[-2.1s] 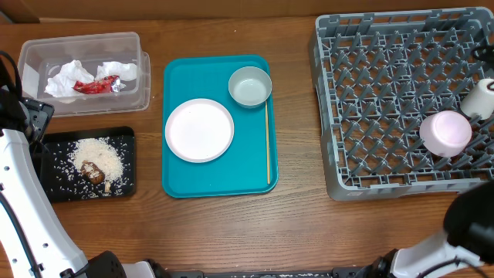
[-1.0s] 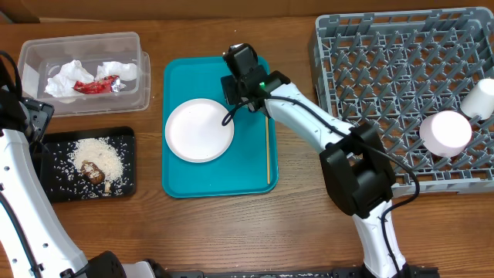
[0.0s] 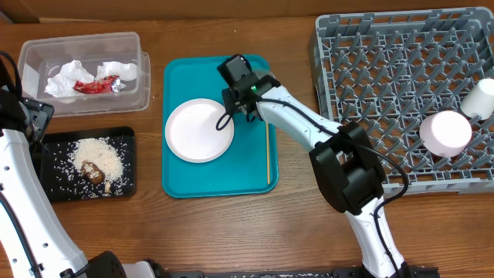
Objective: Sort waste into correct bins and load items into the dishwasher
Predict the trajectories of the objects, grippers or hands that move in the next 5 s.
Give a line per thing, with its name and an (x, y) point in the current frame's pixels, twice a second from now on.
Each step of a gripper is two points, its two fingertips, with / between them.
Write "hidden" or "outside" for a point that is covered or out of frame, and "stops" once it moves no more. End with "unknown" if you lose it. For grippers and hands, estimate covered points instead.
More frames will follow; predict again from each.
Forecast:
small grey bowl: (253, 88) hidden (404, 42) (425, 62) (420, 65) (423, 67) (433, 78) (433, 87) (433, 89) stops
robot's right gripper: (237, 98)/(240, 98) (257, 40)/(258, 40) (405, 25)/(405, 25) (433, 48)/(433, 48) (433, 48)/(433, 48) (436, 53)/(436, 53) (455, 66)/(454, 71) outside (430, 60)/(430, 60) (447, 90)/(447, 90) (450, 84)/(450, 84)

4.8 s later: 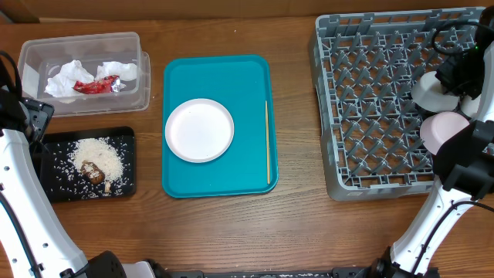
pale pink plate: (199, 130) (199, 130) (199, 130) (199, 130) (199, 130) (199, 130) (244, 94) (320, 34) (385, 23) (407, 34) (403, 38)
robot's right gripper: (445, 93)/(445, 93) (449, 85)/(449, 85) (435, 103)/(435, 103) (409, 63)/(415, 67) (241, 87)/(277, 84) (223, 129)/(244, 127) (232, 128)/(232, 128) (292, 59)/(292, 59) (455, 33)/(455, 33) (454, 46)/(454, 46) (438, 53)/(439, 54)

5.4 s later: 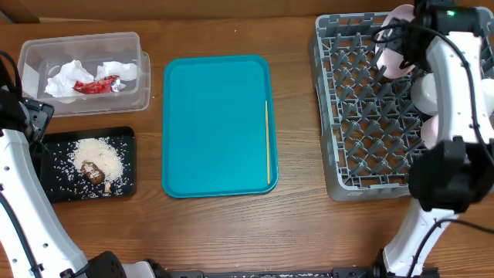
wooden chopstick: (267, 142) (267, 142) (267, 142) (267, 142) (265, 141) (262, 142) (276, 114) (317, 53) (357, 45) (335, 78) (335, 78)
robot's right gripper: (387, 43)/(420, 60) (326, 48)/(359, 59) (252, 132)/(272, 132) (252, 145)/(271, 146) (253, 149)/(271, 150) (260, 148)/(261, 148) (265, 143)/(265, 143) (331, 40)/(331, 40) (355, 46)/(355, 46) (332, 72)/(349, 73) (357, 74)/(383, 81)

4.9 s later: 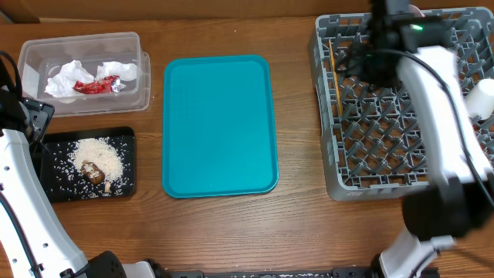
robot's right gripper: (347, 73)/(371, 79) (376, 111)/(404, 120) (363, 166)/(401, 190) (363, 168)/(400, 193) (359, 145)/(391, 162) (356, 146)/(386, 149) (353, 154)/(385, 152) (360, 156)/(400, 155) (370, 154)/(410, 157) stops

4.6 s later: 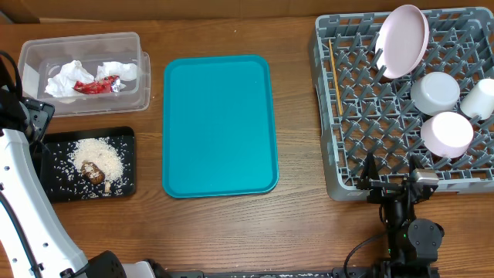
robot's left gripper: (14, 172)/(34, 125) (19, 185)/(45, 139) (65, 166)/(97, 129) (134, 150)/(172, 146) (142, 158)/(181, 159) (135, 167)/(174, 165) (128, 165)/(169, 162) stops

